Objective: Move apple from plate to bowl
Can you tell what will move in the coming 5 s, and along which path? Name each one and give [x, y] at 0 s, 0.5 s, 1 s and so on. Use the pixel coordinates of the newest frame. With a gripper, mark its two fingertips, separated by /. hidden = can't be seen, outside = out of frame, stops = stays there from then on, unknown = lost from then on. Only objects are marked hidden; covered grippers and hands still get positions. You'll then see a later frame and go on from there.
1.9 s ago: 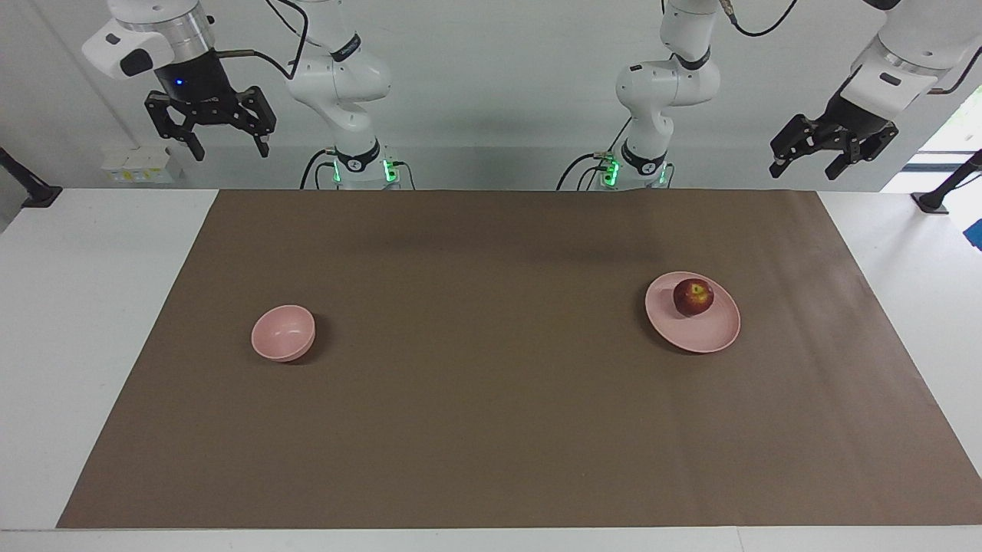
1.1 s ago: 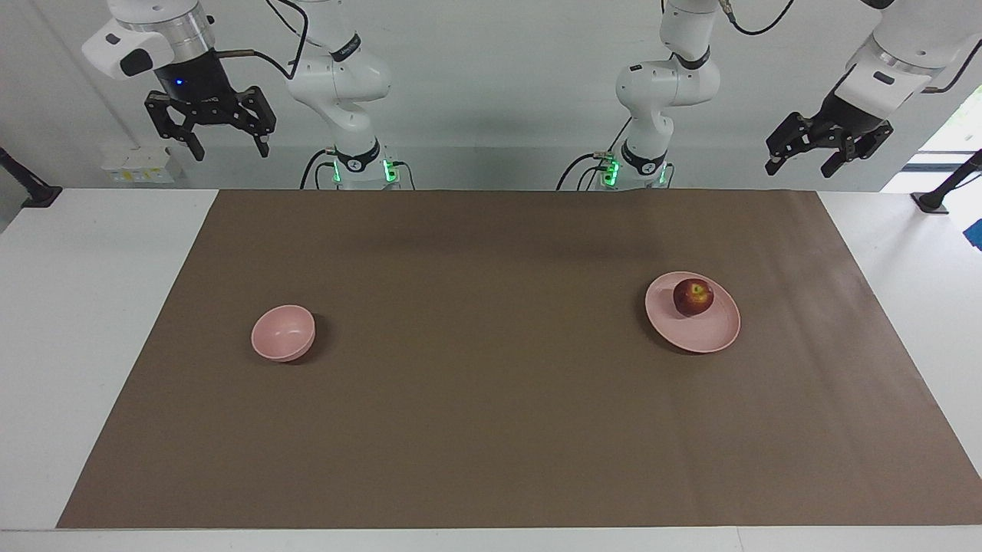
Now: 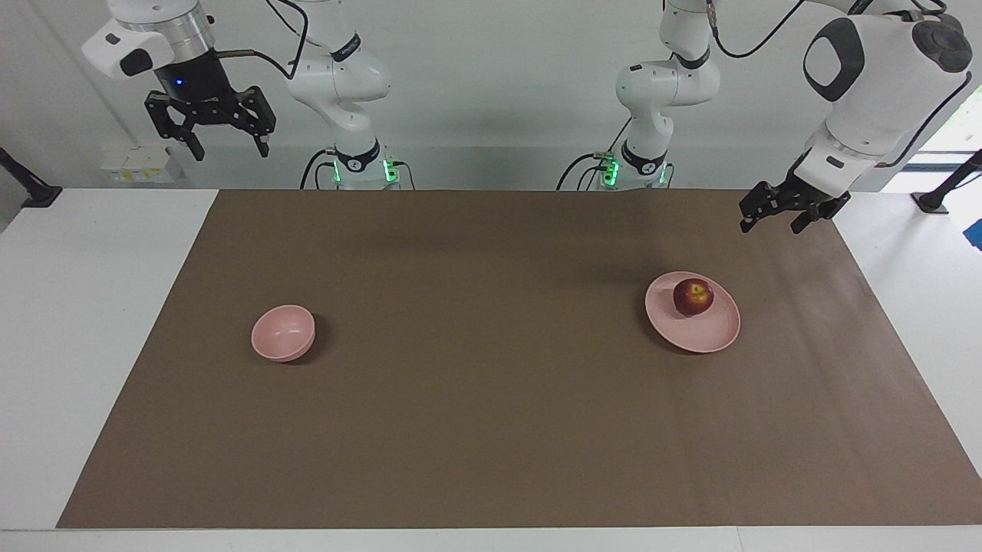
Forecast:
red apple: [694, 296] [694, 296] [694, 296] [694, 296] [694, 296] [694, 296] [697, 295] [704, 293] [746, 282] [752, 273] [718, 265]
robot's left gripper: [746, 229]/[793, 230] [719, 248]/[765, 250] [699, 269]/[743, 271] [677, 290]/[717, 290] [672, 296]/[712, 296] [672, 297]/[711, 297] [673, 300]/[704, 299] [681, 297]/[711, 294] [719, 284]/[751, 279] [733, 274]/[766, 267] [699, 272]/[715, 260]
robot's right gripper: [203, 156]/[263, 152] [203, 156]/[263, 152] [203, 155]/[263, 152] [204, 155]/[264, 152] [210, 157]/[270, 153] [210, 157]/[270, 153] [211, 157]/[270, 153] [211, 157]/[271, 153] [241, 170]/[295, 160] [295, 206]/[336, 188] [365, 226]/[395, 205]

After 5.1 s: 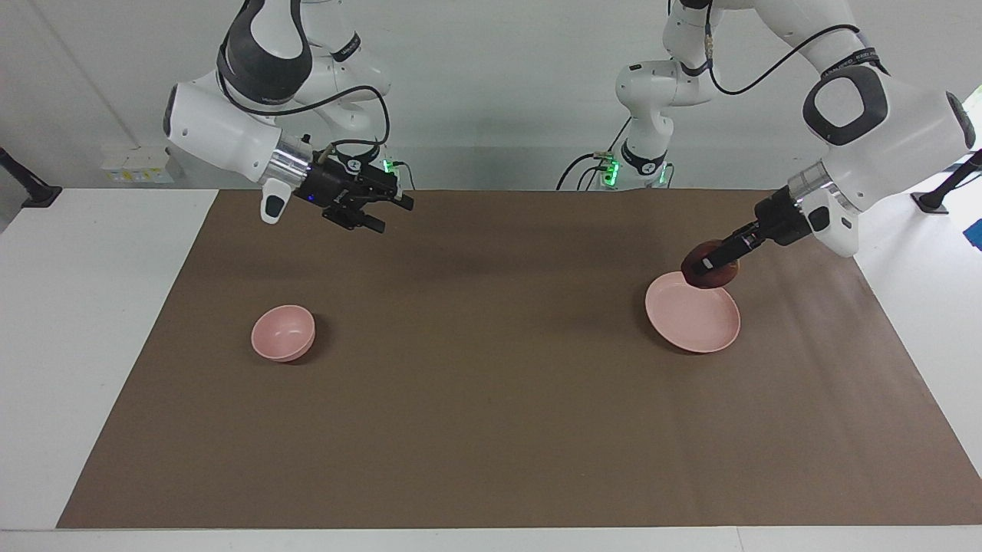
red apple: [709, 264] [694, 255] [654, 232] [600, 205] [567, 180] [535, 182] [519, 178] [510, 176] [498, 184] [468, 205] [394, 241]
robot's left gripper: [695, 271]/[709, 259] [686, 260]/[690, 249] [647, 242]/[648, 221] [591, 216]/[595, 191] [561, 191]/[565, 162] [523, 200]/[527, 166] [512, 193]/[517, 158] [500, 191]/[505, 156] [501, 193]/[506, 156] [521, 201]/[531, 166] [577, 244]/[582, 210]
robot's right gripper: [383, 227]/[410, 206] [448, 227]/[465, 207] [483, 212]/[502, 197] [499, 200]/[513, 183] [501, 192]/[514, 172] [509, 194]/[524, 169] [508, 196]/[525, 170] [513, 193]/[527, 172] [512, 193]/[527, 173] [481, 214]/[501, 198] [386, 253]/[416, 245]

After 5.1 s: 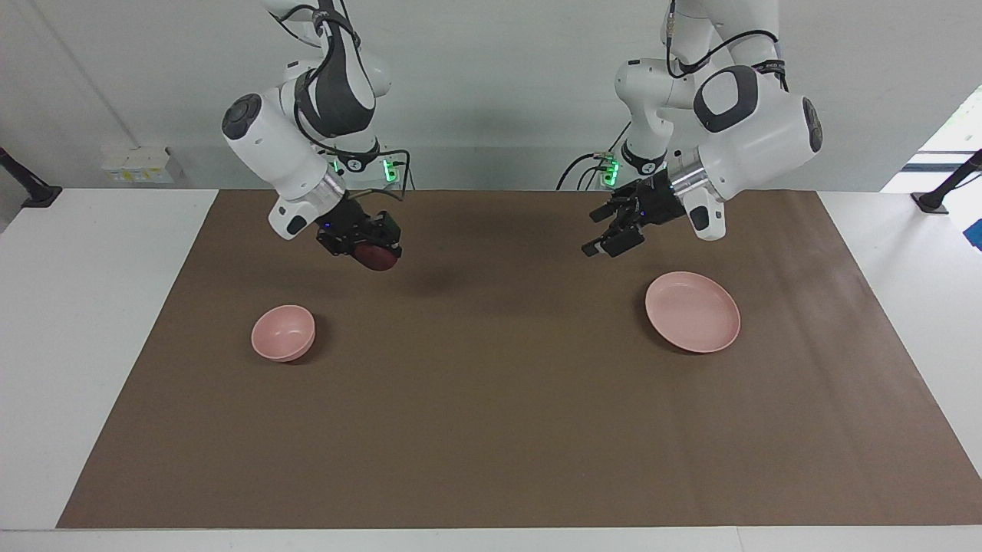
red apple: [374, 250] [313, 276] [284, 308] [279, 323] [281, 328] stops
robot's left gripper: [585, 250]/[592, 219] [634, 268]/[658, 251] [684, 273]/[726, 271] [718, 262]/[765, 258] [753, 221]/[801, 216] [763, 216]/[811, 212] [756, 207]/[806, 206] stops
robot's right gripper: [368, 260]/[399, 253] [297, 285]/[334, 281] [268, 316]/[307, 312] [262, 331]/[299, 328] [265, 333]/[302, 330] [264, 334]/[304, 331] [252, 328]/[299, 325] [239, 270]/[291, 266] [215, 194]/[272, 191] [215, 168]/[272, 165] [217, 177]/[274, 174]

